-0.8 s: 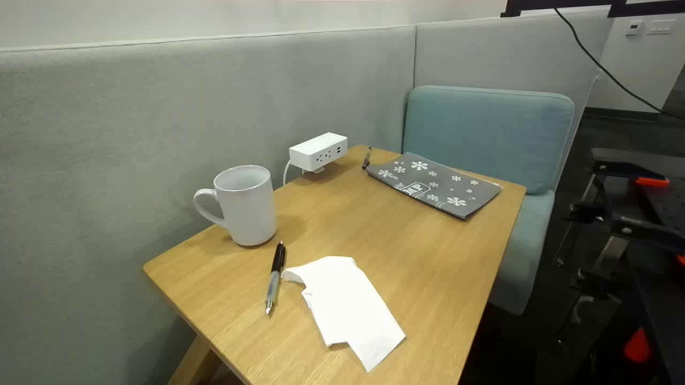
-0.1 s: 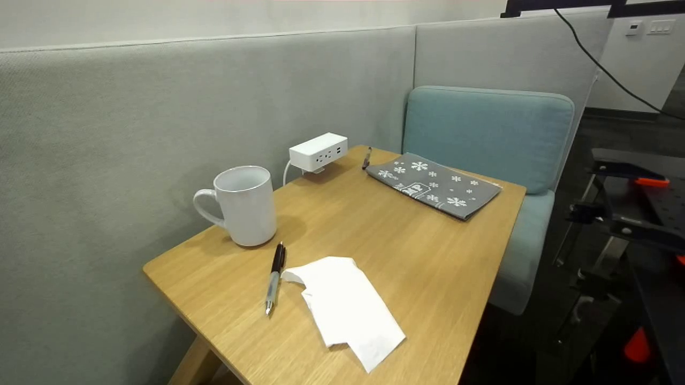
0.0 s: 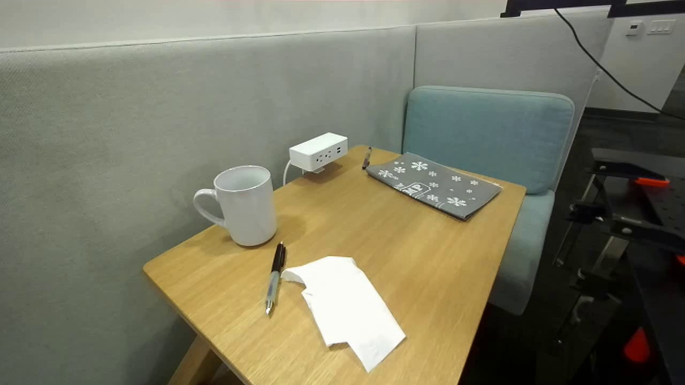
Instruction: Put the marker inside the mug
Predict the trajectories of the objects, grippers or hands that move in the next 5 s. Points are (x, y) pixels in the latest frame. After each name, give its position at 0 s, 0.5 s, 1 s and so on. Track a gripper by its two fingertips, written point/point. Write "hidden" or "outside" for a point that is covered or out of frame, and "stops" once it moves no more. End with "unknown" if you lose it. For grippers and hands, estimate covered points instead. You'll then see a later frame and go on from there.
gripper: outside (416, 27)/(381, 20) (405, 64)/(361, 61) (393, 92)/(345, 93) (349, 163)/(292, 169) (325, 209)/(269, 215) (312, 231)/(257, 238) (303, 248)/(248, 255) (293, 259)/(245, 266) (275, 265)/(259, 267) (272, 264)/(262, 266)

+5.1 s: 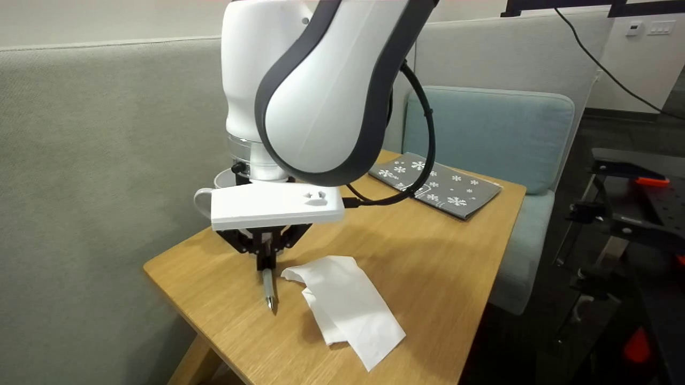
black and grey marker pen: (267, 274) (260, 241) (258, 196) (261, 148) (263, 135) (263, 123) (252, 115) (243, 120) (241, 143) (248, 173) (251, 194)
gripper: (271, 264)/(261, 265) (262, 242)/(251, 243) (260, 188)/(248, 188) (262, 138)/(252, 139) (263, 122)/(252, 123) (261, 112)/(252, 114) (250, 104)/(241, 106) (243, 107)/(234, 109) (238, 134)/(229, 135) (245, 157)/(236, 160) (255, 162)/(226, 170)

